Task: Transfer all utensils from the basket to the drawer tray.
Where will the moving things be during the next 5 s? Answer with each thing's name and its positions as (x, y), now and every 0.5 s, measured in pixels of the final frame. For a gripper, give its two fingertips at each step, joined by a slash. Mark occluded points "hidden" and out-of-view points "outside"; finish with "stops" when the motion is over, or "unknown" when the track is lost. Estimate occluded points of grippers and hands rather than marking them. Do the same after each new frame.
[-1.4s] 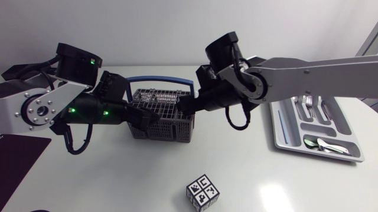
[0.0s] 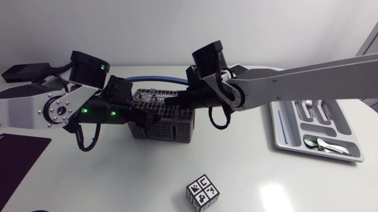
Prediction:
gray cutlery basket with blue handle: (161, 112) (161, 112) (161, 112) (161, 112) (161, 112) (161, 112) (161, 112) (161, 112) (162, 112) (171, 112) (174, 112)
small metal spoon: hidden hidden (206, 81) (258, 102) (307, 130) (327, 149) stops
robot's left gripper: (142, 111)/(163, 119) (145, 112)/(165, 120) (144, 113)/(165, 122) (134, 117)/(157, 126) (125, 117)/(148, 127) (116, 116)/(140, 125) (102, 116)/(126, 123) (95, 110)/(118, 114) (107, 113)/(127, 115) (122, 111)/(141, 115) (123, 114)/(142, 119)
robot's right gripper: (178, 101)/(179, 101) (174, 89)/(175, 89) (182, 69)/(183, 69) (262, 82)/(262, 82) (326, 121)/(326, 121) (327, 136)/(328, 135) (319, 139)/(345, 131) (266, 126)/(291, 116) (225, 114)/(230, 112) (213, 115)/(213, 115) (213, 114)/(214, 114)

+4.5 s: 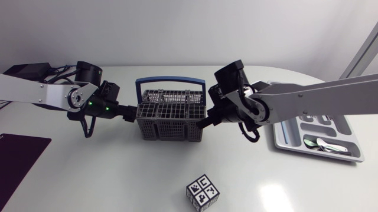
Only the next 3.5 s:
robot's left gripper: (122, 111)/(141, 115) (123, 114)/(142, 119) (106, 109)/(128, 114) (83, 114)/(108, 121) (63, 127)/(91, 138) (54, 142)/(85, 152) (50, 144)/(81, 152) (48, 138)/(81, 144)
robot's right gripper: (213, 115)/(213, 115) (213, 114)/(214, 114) (230, 109)/(235, 107) (261, 102)/(286, 95) (290, 107)/(324, 100) (302, 115)/(340, 109) (300, 125)/(336, 123) (298, 130)/(332, 130)

